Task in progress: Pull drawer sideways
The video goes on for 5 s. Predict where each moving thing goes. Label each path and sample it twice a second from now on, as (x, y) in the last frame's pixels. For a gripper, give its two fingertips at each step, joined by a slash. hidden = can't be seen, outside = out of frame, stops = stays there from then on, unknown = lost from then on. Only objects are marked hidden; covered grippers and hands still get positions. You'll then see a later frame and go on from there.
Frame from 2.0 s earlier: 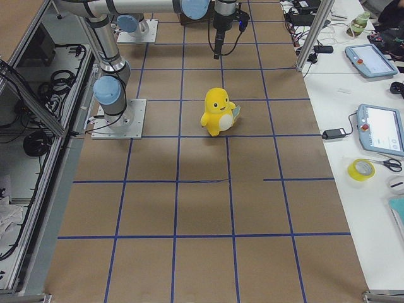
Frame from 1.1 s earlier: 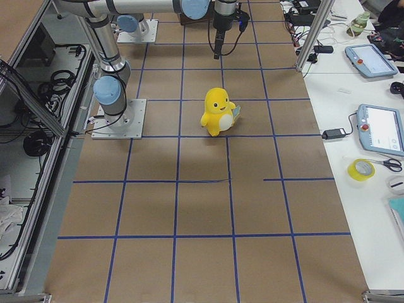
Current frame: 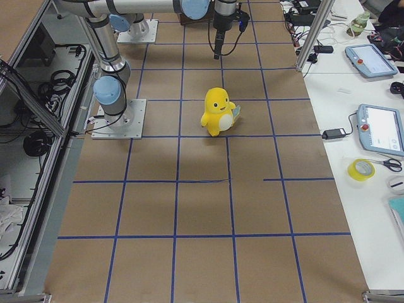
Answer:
robot's left gripper: outside/(218, 6) outside/(215, 13) outside/(213, 11) outside/(211, 11) outside/(209, 7) outside/(209, 5) outside/(209, 4) stops

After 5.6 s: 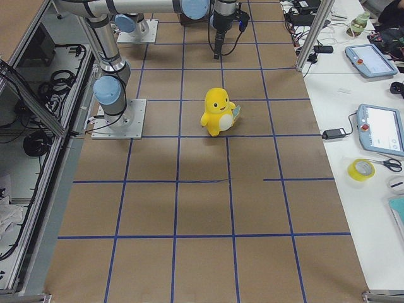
robot's left gripper: outside/(211, 1) outside/(211, 0) outside/(213, 0) outside/(214, 2) (215, 2)/(215, 5) (216, 4)/(215, 7) (216, 5)/(215, 8) (216, 5)/(216, 8) (216, 6)/(215, 9) (216, 5)/(215, 10) (217, 1)/(214, 15)

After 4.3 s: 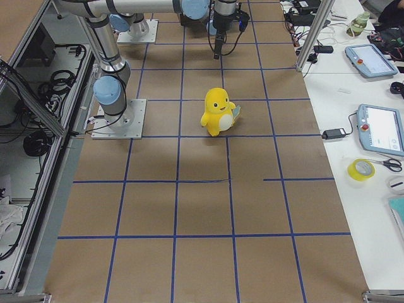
robot's left gripper: (216, 6)/(215, 9) (217, 2)/(214, 14) (219, 1)/(216, 16) outside/(220, 8) outside outside stops

